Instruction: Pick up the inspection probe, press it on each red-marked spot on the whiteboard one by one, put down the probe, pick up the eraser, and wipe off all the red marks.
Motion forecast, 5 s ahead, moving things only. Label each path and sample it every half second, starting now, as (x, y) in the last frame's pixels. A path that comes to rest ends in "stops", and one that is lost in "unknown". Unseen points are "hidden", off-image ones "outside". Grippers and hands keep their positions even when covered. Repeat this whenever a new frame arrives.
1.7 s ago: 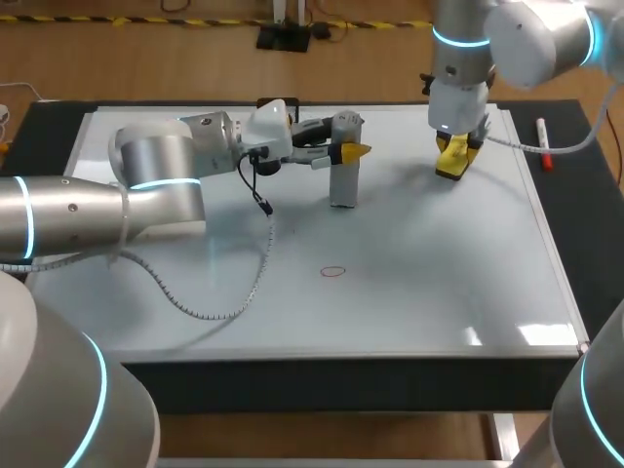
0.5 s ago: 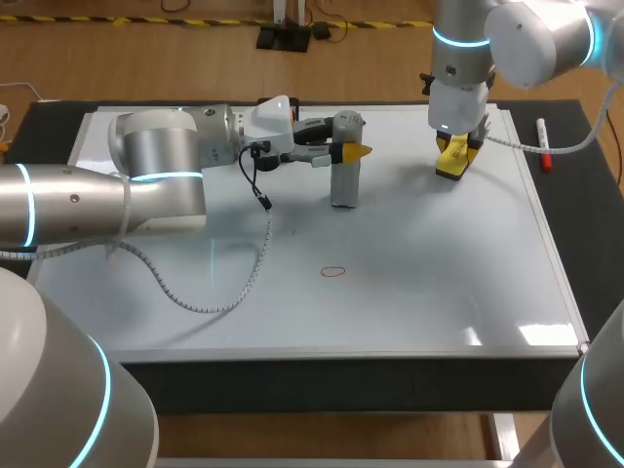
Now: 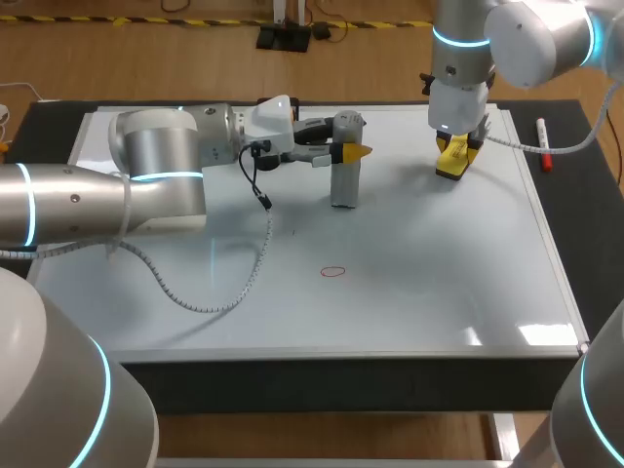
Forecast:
grey inspection probe: (345, 160) (332, 151) (288, 149) (229, 151) (189, 155) (182, 159) stops
yellow whiteboard eraser: (456, 155) (456, 155) (456, 155) (456, 155) (456, 155) (447, 155) (411, 163) (356, 181) (335, 191) (329, 197) (333, 200)
robot's left gripper: (360, 135) (355, 127) (305, 122) (240, 121) (192, 129) stops
robot's right gripper: (459, 154) (459, 154) (459, 154) (459, 154) (459, 154) (459, 154) (417, 159) (353, 181) (328, 193) (327, 195) (334, 199)

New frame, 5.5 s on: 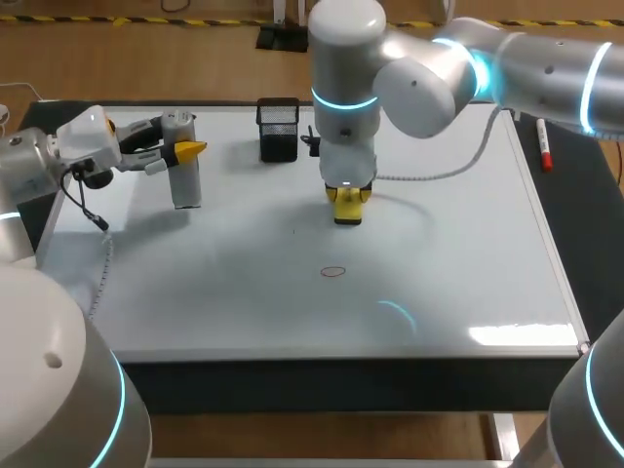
grey inspection probe: (182, 159) (182, 159) (182, 159) (182, 159) (182, 159) (183, 159) (214, 171) (269, 195) (315, 216) (334, 229) (335, 233)
yellow whiteboard eraser: (348, 199) (366, 196) (394, 171) (439, 159) (452, 157) stops
robot's left gripper: (191, 130) (191, 130) (191, 130) (191, 130) (191, 130) (191, 130) (221, 142) (285, 170) (334, 191) (351, 205) (354, 209)
robot's right gripper: (350, 198) (367, 194) (397, 169) (443, 157) (456, 156) stops

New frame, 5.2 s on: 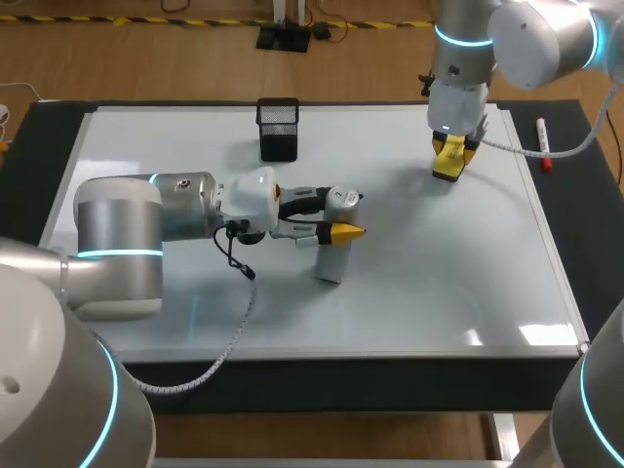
grey inspection probe: (335, 235) (333, 236) (333, 237) (332, 233) (312, 220) (264, 200) (217, 191) (187, 184) stops
yellow whiteboard eraser: (452, 157) (452, 157) (452, 157) (452, 157) (452, 157) (452, 157) (452, 157) (452, 157) (449, 158) (429, 167) (393, 196)
robot's left gripper: (355, 211) (352, 214) (351, 216) (351, 217) (329, 192) (280, 175) (220, 165) (194, 158) stops
robot's right gripper: (455, 155) (455, 155) (455, 155) (455, 155) (455, 155) (455, 155) (455, 155) (455, 155) (455, 155) (433, 161) (391, 185)

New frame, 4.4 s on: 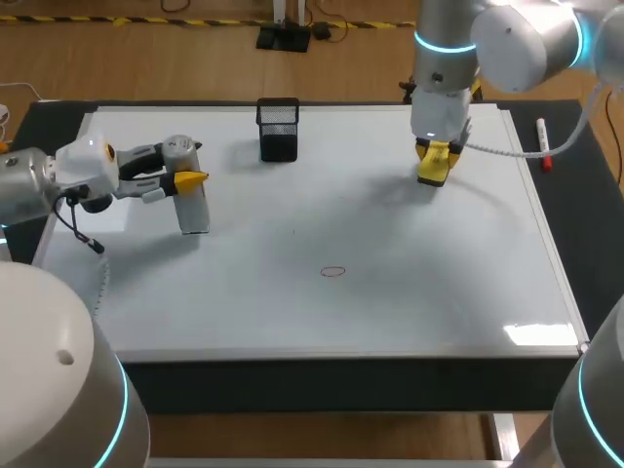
yellow whiteboard eraser: (436, 161) (400, 190) (364, 219) (328, 248) (312, 264) (310, 271) (323, 269) (342, 261) (358, 247) (371, 232) (374, 212)
robot's right gripper: (440, 159) (399, 179) (355, 215) (328, 245) (308, 264) (309, 269) (321, 268) (349, 263) (364, 258) (373, 233) (374, 233)

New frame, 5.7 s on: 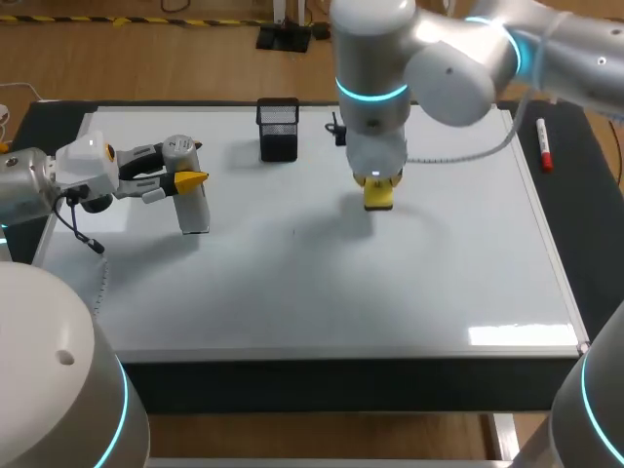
yellow whiteboard eraser: (377, 183) (368, 171) (361, 162) (365, 165) stops
robot's right gripper: (379, 182) (372, 159) (362, 161) (366, 164) (367, 164) (370, 163) (378, 158) (398, 143) (420, 116) (456, 105) (465, 110)

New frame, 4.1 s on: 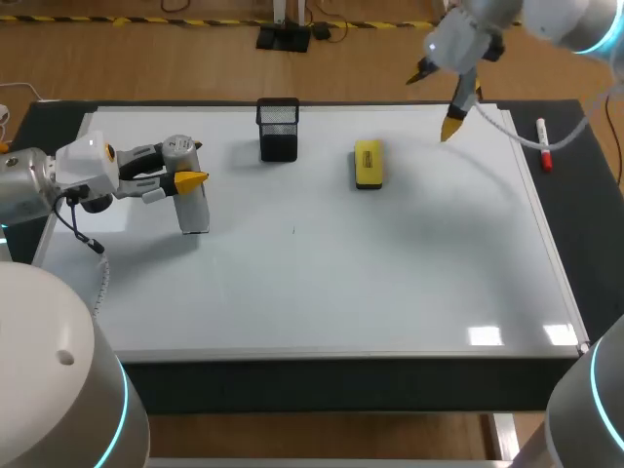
grey inspection probe: (187, 184) (187, 184) (188, 184) (190, 173) (207, 118) (238, 76) (263, 65) (274, 71) (274, 85) (275, 97) (276, 103)
robot's left gripper: (194, 158) (194, 158) (194, 158) (197, 147) (213, 85) (250, 41) (278, 37) (283, 43) (281, 57) (283, 71) (285, 76)
robot's right gripper: (427, 111) (461, 106) (465, 111) stops

